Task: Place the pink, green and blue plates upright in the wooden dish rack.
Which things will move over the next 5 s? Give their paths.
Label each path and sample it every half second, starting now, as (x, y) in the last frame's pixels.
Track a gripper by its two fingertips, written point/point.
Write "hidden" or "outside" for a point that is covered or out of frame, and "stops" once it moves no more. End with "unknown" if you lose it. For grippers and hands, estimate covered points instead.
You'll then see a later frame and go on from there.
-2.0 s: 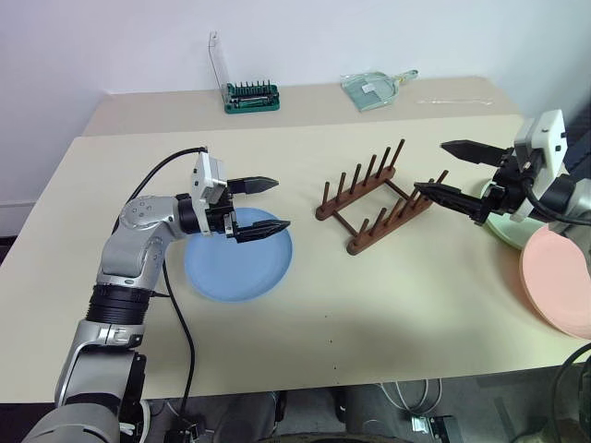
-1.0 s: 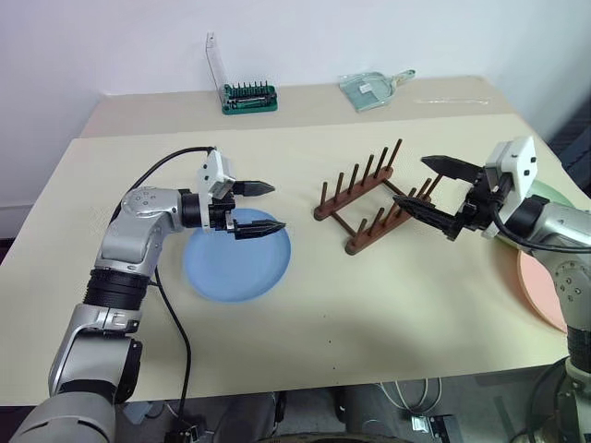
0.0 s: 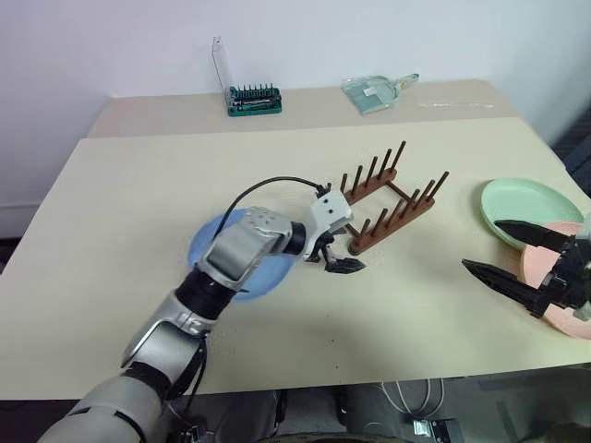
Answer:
wooden dish rack: (380, 202) (380, 202) (383, 202) (396, 212) (409, 231) (409, 237) (408, 238) (408, 238) (410, 235) (416, 218) (408, 205)
left gripper: (350, 231)/(366, 266) (356, 233)/(371, 259) (356, 239)/(367, 257) (358, 246)/(364, 257) (353, 251)/(359, 268) (338, 239)/(346, 265) (326, 226)/(335, 257) (340, 257)/(345, 273) (356, 263)/(358, 270) (357, 241)/(358, 247) (355, 235)/(356, 241)
right gripper: (494, 222)/(462, 260) (494, 216)/(459, 252) (492, 210)/(455, 246) (495, 204)/(457, 242) (499, 201)/(460, 240) (491, 210)/(456, 248) (472, 234)/(447, 264) (453, 267)/(442, 280) (438, 275)/(435, 280) (439, 254)/(436, 257) (431, 236)/(428, 239)

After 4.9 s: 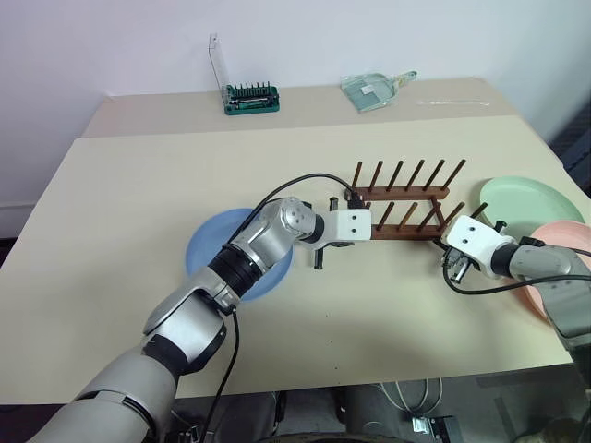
pink plate: (573, 280) (573, 280) (573, 280) (573, 280) (573, 280) (580, 255) (573, 125) (520, 107) (489, 128) (479, 139) (474, 137)
left gripper: (356, 236)/(357, 242) (349, 232)/(350, 237) (329, 184)/(337, 209) (316, 153)/(317, 198) (316, 174)/(309, 223) (314, 189)/(306, 238) (317, 187)/(310, 235) (316, 186)/(310, 234) (316, 184)/(311, 234) stops
right gripper: (434, 237)/(431, 240) (420, 234)/(417, 236) (474, 216)/(449, 239) (546, 254)/(507, 284) (552, 293)/(524, 310) (556, 284)/(546, 290) (579, 139)/(580, 144) (549, 107)/(552, 112) (520, 125)/(523, 129) (506, 137)/(509, 140) (502, 133)/(505, 136)

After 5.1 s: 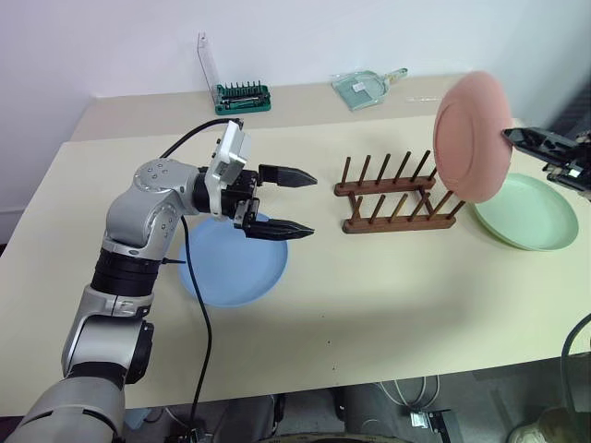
pink plate: (473, 137) (469, 143) (464, 162) stops
green plate: (525, 210) (525, 210) (525, 210) (525, 210) (525, 210) (534, 189) (563, 88) (557, 20) (505, 62) (453, 104) (441, 136)
left gripper: (318, 181)/(315, 231) (319, 179)/(316, 229) (319, 180)/(317, 231) (320, 178)/(318, 229) (321, 176)/(320, 226) (322, 174)/(322, 224) (323, 173)/(323, 222) stops
right gripper: (501, 132)/(504, 135) (497, 136)/(500, 138) (490, 147)/(495, 150) (501, 166)/(493, 173) (502, 205)/(480, 218) (501, 233)/(474, 247) outside outside outside (489, 86)/(491, 90) (470, 117)/(473, 122)

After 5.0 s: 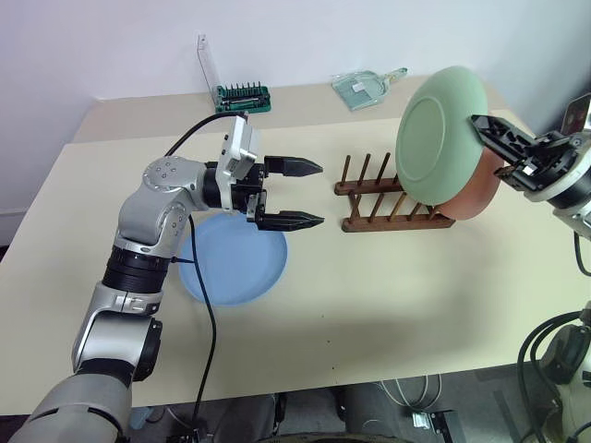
pink plate: (464, 162) (477, 162) (482, 164) stops
green plate: (441, 136) (431, 150) (423, 162) stops
blue plate: (233, 258) (233, 258) (233, 258) (233, 258) (233, 258) (233, 258) (233, 258) (240, 233) (253, 107) (253, 17) (295, 27)
left gripper: (323, 169)/(324, 219) (324, 168)/(325, 220) (320, 171)/(321, 221) (293, 171)/(300, 211) (246, 185)/(264, 210) (199, 225)/(224, 233) (179, 254)/(203, 251) (196, 233)/(199, 233) (209, 137)/(211, 135) (223, 75)/(223, 69) (260, 89)/(260, 84)
right gripper: (470, 117)/(473, 122) (455, 127)/(458, 131) (457, 116)/(453, 126) (443, 144)/(440, 172) (419, 169)/(416, 212) (405, 174)/(403, 215) (397, 177)/(395, 217) (399, 173)/(395, 212) (393, 144)/(380, 190) (357, 82)/(331, 142) (343, 80)/(328, 129)

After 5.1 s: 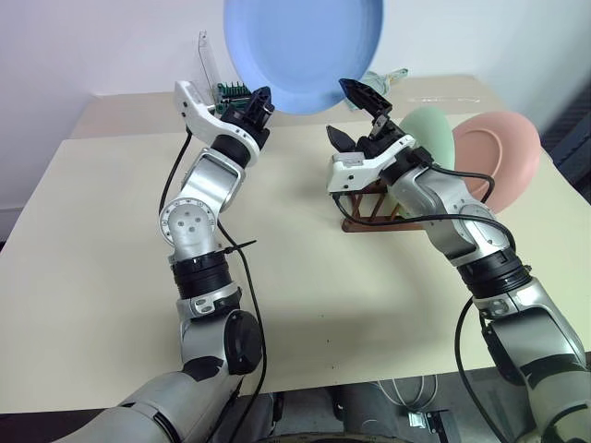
blue plate: (304, 30) (339, 38) (358, 33) (376, 26) hidden (376, 76) (377, 116) (375, 140) (369, 155) (367, 164) (370, 164)
left gripper: (268, 91)/(268, 87) (289, 96)/(290, 90) (295, 89)/(299, 79) (264, 69)/(280, 58) (246, 85)/(278, 92) (259, 112)/(282, 145) (265, 145)/(278, 188) (266, 149)/(279, 192) (266, 149)/(280, 191) (267, 149)/(282, 190) (273, 149)/(286, 192)
right gripper: (340, 79)/(327, 126) (330, 91)/(323, 125) (328, 105)/(331, 119) (340, 95)/(342, 108) outside (391, 52)/(398, 53) (390, 94)/(396, 95) (385, 113)/(394, 113) (374, 114)/(391, 112) (368, 112)/(390, 108) outside

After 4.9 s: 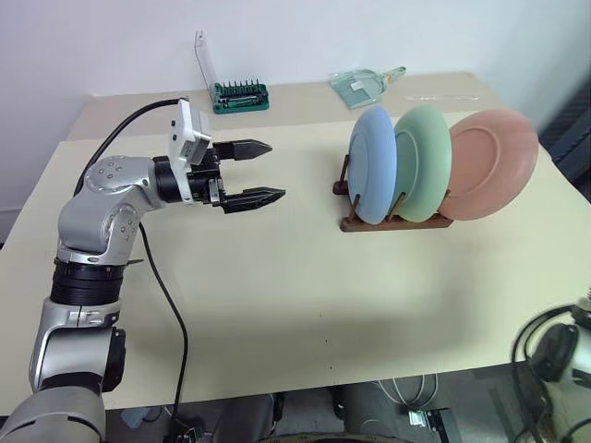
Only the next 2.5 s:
pink plate: (482, 165) (471, 160) (455, 158) (454, 158) (453, 158) (458, 160)
left gripper: (272, 149)/(286, 191) (273, 152)/(285, 197) (273, 153)/(285, 197) (273, 153)/(286, 195) (260, 214)/(269, 254) (270, 212)/(283, 254)
right gripper: outside (540, 150)/(530, 165) (499, 123)/(495, 128) (556, 34)/(535, 38) (425, 183)/(420, 227) (387, 229)/(385, 279)

